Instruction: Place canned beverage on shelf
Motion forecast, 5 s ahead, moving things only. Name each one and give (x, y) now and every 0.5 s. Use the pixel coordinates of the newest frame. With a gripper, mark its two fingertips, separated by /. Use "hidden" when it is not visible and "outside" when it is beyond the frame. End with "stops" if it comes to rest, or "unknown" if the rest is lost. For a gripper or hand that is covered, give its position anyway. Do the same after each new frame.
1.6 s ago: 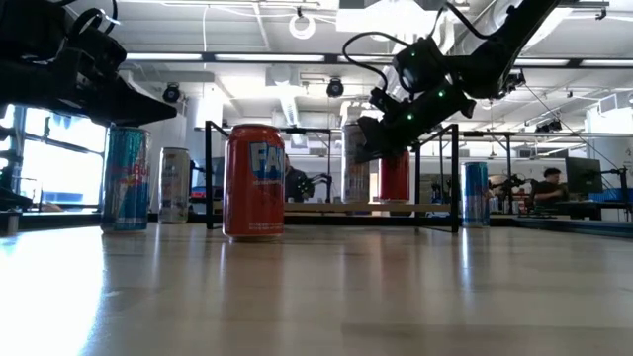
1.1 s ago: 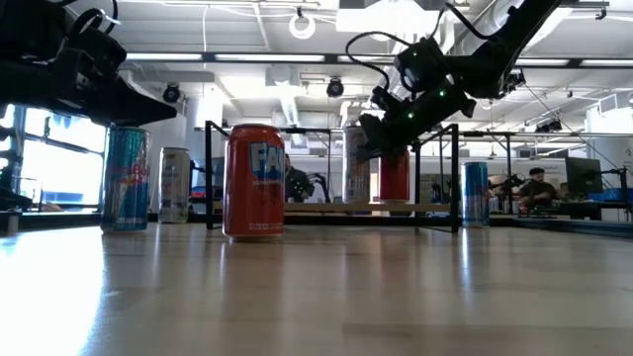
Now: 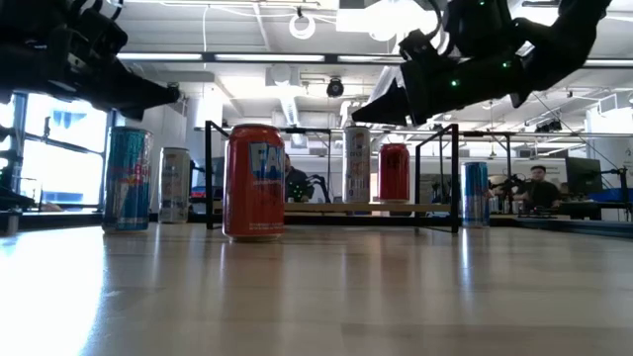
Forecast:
robot's left gripper: (177, 99)/(177, 99) (188, 105)/(188, 105) (209, 94)/(205, 91) (221, 101)/(218, 99) (243, 155)/(243, 155) (237, 156)/(237, 156) (222, 129)/(222, 129) (226, 154)/(226, 151) (239, 161)/(241, 160) (219, 131)/(219, 130) (237, 106)/(234, 99)
robot's right gripper: (353, 118)/(353, 118) (353, 121)/(353, 121) (357, 133)/(357, 133) (336, 122)/(336, 122) (297, 156)/(297, 156) (288, 169)/(288, 169) (296, 173)/(296, 173) (293, 156)/(293, 156) (290, 161)/(290, 161) (290, 165)/(290, 165) (302, 161)/(302, 161)

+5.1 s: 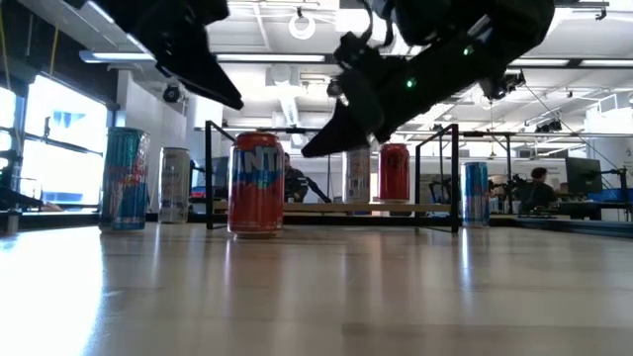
robot's left gripper: (244, 108)/(242, 102) (264, 137)/(263, 133) (262, 145)/(260, 142) (263, 145)/(262, 143) (266, 144)/(265, 140) (262, 147)/(262, 141) (261, 145)/(261, 139) (263, 133)/(263, 127) (262, 147)/(263, 141) stops
robot's right gripper: (305, 152)/(305, 152) (311, 140)/(311, 140) stops

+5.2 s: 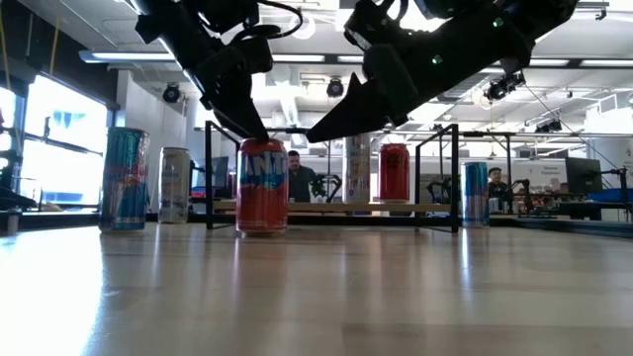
orange Fanta can: (262, 187) (275, 153) (295, 143) (305, 159) (310, 169) stops
robot's left gripper: (263, 148)/(263, 143) (279, 113)/(279, 106) (295, 111)/(299, 106) (306, 137)/(312, 134) (308, 139)/(312, 136) (307, 139)/(314, 136) (301, 108)/(307, 106) (321, 79)/(323, 79) (290, 83)/(290, 83) (257, 93)/(257, 93) (301, 140)/(301, 140)
robot's right gripper: (310, 139)/(310, 139) (329, 160)/(329, 160) (335, 157)/(335, 157) (335, 157)/(335, 157) (335, 157)/(335, 157) (335, 157)/(335, 157) (333, 154)/(333, 154) (331, 152)/(331, 152) (320, 161)/(320, 161) (313, 148)/(313, 148) (316, 136)/(316, 136)

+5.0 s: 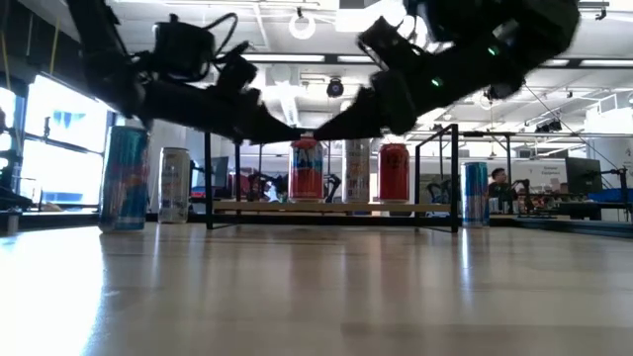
robot's left gripper: (301, 140)/(301, 140) (304, 136)/(304, 136) (295, 148)/(295, 148) (297, 147)/(297, 147) (300, 141)/(300, 141) (282, 92)/(282, 92) (247, 73)/(247, 73) (242, 81)/(242, 81) stops
robot's right gripper: (316, 136)/(316, 136) (358, 128)/(358, 128) (358, 121)/(358, 121) (359, 122)/(359, 122) (356, 120)/(356, 120) (317, 117)/(317, 117) (301, 152)/(301, 152) (307, 155)/(307, 155) (299, 138)/(299, 138) (306, 164)/(306, 164) (306, 162)/(306, 162)

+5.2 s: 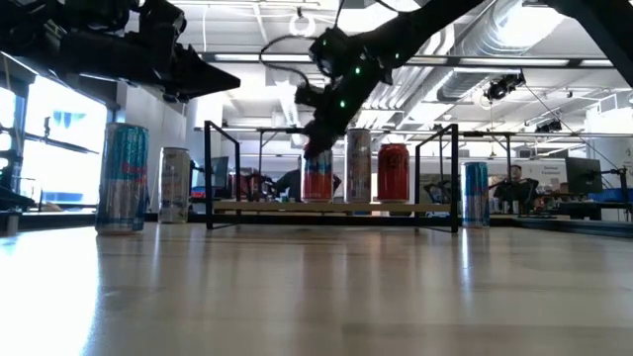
blue Red Bull can: (123, 178) (123, 178) (123, 178) (123, 178) (123, 178) (123, 178) (123, 178) (123, 178) (136, 177) (157, 175) (167, 175)
robot's left gripper: (241, 84)/(241, 84) (231, 76)/(231, 76) (187, 78)/(187, 78) (136, 79)/(140, 72) (115, 122)/(128, 116) (122, 127)/(141, 119) (115, 136)/(136, 129) (127, 141)/(138, 137) (144, 139)/(144, 133) (178, 128)/(161, 121) (183, 141)/(159, 133)
robot's right gripper: (303, 155)/(303, 155) (248, 128)/(248, 128) (242, 127)/(242, 127) (246, 135)/(246, 135) (244, 136)/(244, 136) (246, 139)/(246, 139) (246, 139)/(246, 139) (246, 139)/(246, 139) (248, 144)/(248, 144) (269, 140)/(269, 140) (276, 148)/(276, 148)

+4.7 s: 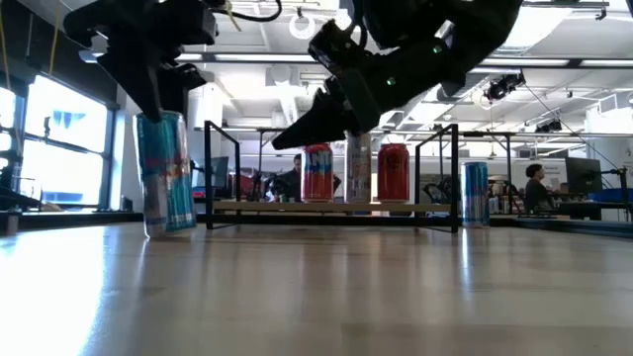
blue Red Bull can: (165, 174) (168, 175) (169, 168) (169, 168) (166, 174) (165, 177) (165, 177) (166, 177) (177, 178) (184, 179) (188, 179)
robot's left gripper: (179, 133)/(157, 125) (187, 132)/(165, 124) (193, 126)/(176, 116) (193, 126)/(175, 116) (198, 125)/(179, 113) (192, 85)/(178, 69) (153, 82)/(130, 49) (139, 148)/(133, 144) (157, 159)/(157, 159) (174, 154)/(174, 154) (149, 174)/(149, 174)
robot's right gripper: (275, 146)/(275, 146) (276, 147)/(276, 147) (276, 148)/(276, 148) (276, 148)/(276, 148) (276, 148)/(276, 148) (276, 148)/(276, 148) (267, 128)/(267, 128) (262, 120)/(262, 120) (238, 126)/(238, 126) (227, 156)/(227, 156) (226, 162)/(226, 162)

